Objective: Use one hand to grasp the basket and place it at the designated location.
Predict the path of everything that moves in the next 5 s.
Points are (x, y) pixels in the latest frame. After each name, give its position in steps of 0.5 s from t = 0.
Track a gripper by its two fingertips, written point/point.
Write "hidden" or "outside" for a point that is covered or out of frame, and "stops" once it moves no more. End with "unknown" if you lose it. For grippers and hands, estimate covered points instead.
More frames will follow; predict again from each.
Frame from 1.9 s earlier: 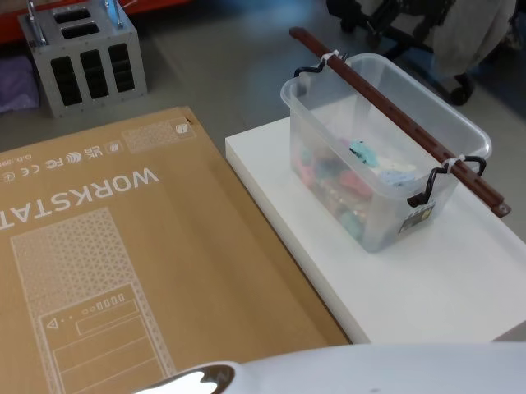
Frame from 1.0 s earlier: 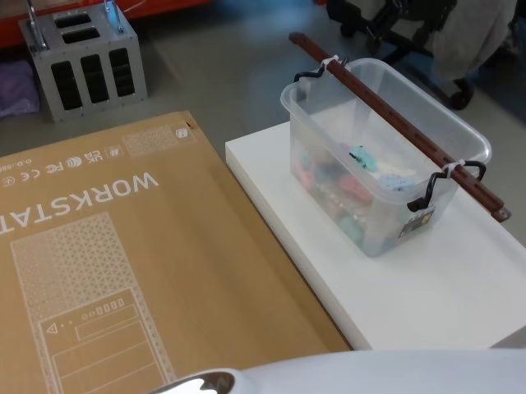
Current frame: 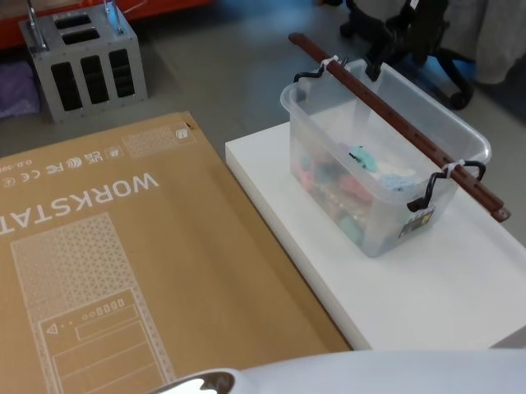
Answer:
clear plastic basket with wooden handle: (383, 152) (383, 152) (383, 152) (383, 152) (383, 152) (383, 152) (383, 152) (383, 152) (383, 152) (386, 149) (387, 137)
black two-finger gripper: (372, 78)/(419, 63) (369, 108)/(413, 93) (364, 131)/(404, 116) (362, 140)/(402, 122) (358, 148)/(399, 128) (357, 152)/(398, 132) (362, 152)/(396, 136) (373, 145)/(392, 137) (381, 137)/(386, 134) (383, 135)/(389, 132) (383, 121)/(389, 118)

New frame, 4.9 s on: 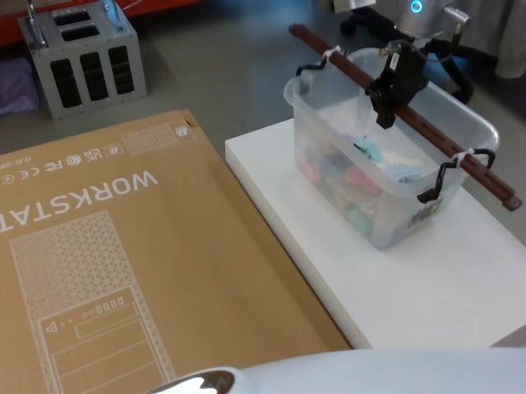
clear plastic basket with wooden handle: (389, 142) (380, 116) (366, 102) (353, 87) (344, 80) (313, 85) (309, 91) (266, 107) (249, 114) (233, 134) (220, 164)
black two-finger gripper: (384, 126)/(390, 123) (379, 100)/(385, 97) (368, 84)/(373, 80) (356, 67)/(361, 63) (348, 57)/(353, 53) (316, 66)/(321, 61) (309, 67)/(311, 62) (281, 78)/(283, 73) (259, 88)/(260, 83) (241, 109)/(242, 103) (227, 138)/(227, 132)

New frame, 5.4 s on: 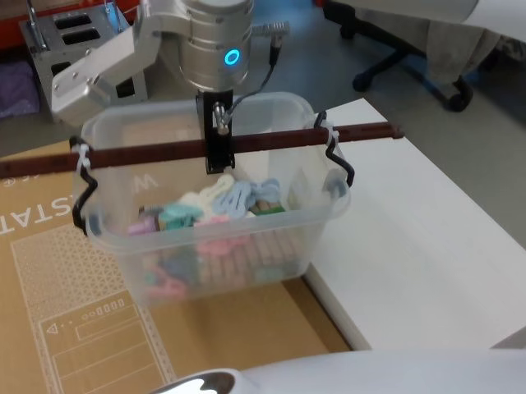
clear plastic basket with wooden handle: (212, 200) (203, 212) (194, 224) (185, 236) (169, 253) (159, 267) (156, 279) (154, 290) (153, 297) stops
black two-finger gripper: (220, 171)/(219, 165) (213, 185)/(212, 179) (205, 199)/(204, 193) (197, 213)/(196, 207) (187, 230)/(185, 224) (180, 247)/(177, 240) (175, 262)/(172, 255) (170, 277)/(167, 270) (167, 286)/(164, 279) stops

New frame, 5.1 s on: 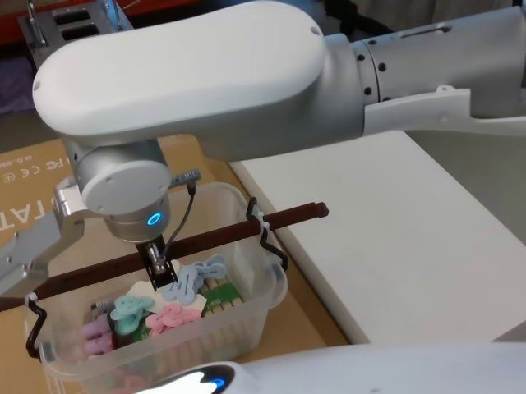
black two-finger gripper: (166, 286)/(164, 279) (165, 290)/(163, 282) (167, 289)/(165, 281) (169, 296)/(162, 273) (171, 305)/(159, 263) (172, 306)/(158, 260) (167, 290)/(157, 243) (161, 275)/(153, 228) (160, 267)/(153, 219) (161, 259)/(153, 212) (161, 252)/(154, 204)

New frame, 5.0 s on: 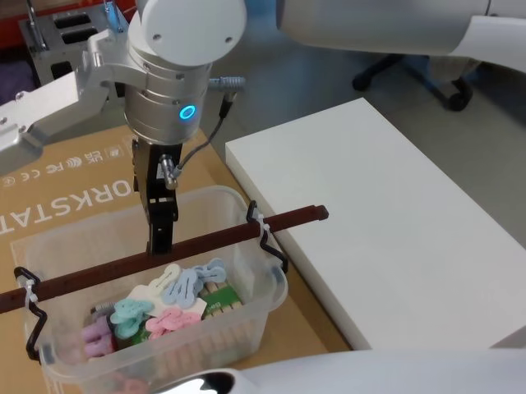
black two-finger gripper: (161, 252)/(154, 204) (162, 261)/(154, 213) (161, 268)/(152, 220) (160, 272)/(152, 224) (166, 281)/(156, 233) (173, 288)/(162, 241) (180, 294)/(167, 247) (188, 300)/(173, 253) (187, 301)/(173, 255) (179, 297)/(168, 263) (174, 282)/(172, 274)

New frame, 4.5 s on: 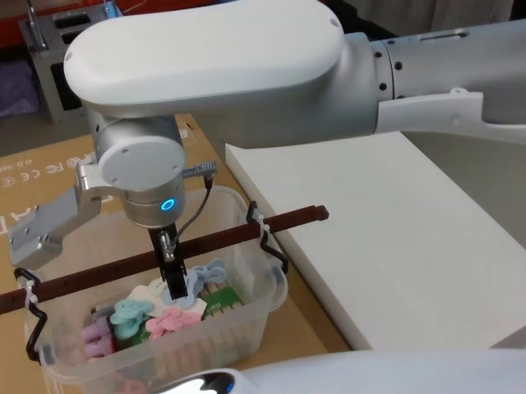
clear plastic basket with wooden handle: (156, 302) (156, 302) (154, 293) (153, 280) (154, 250) (160, 218) (175, 181) (209, 145) (242, 108) (271, 94) (313, 82)
black two-finger gripper: (179, 297)/(168, 263) (174, 282)/(172, 274) (173, 273)/(171, 266) (173, 260)/(171, 254) (173, 231)/(172, 224) (179, 194)/(179, 188) (195, 156)/(196, 150) (230, 118)/(232, 113) (265, 80)/(269, 76) (286, 68)/(290, 63) (325, 61)/(330, 56)

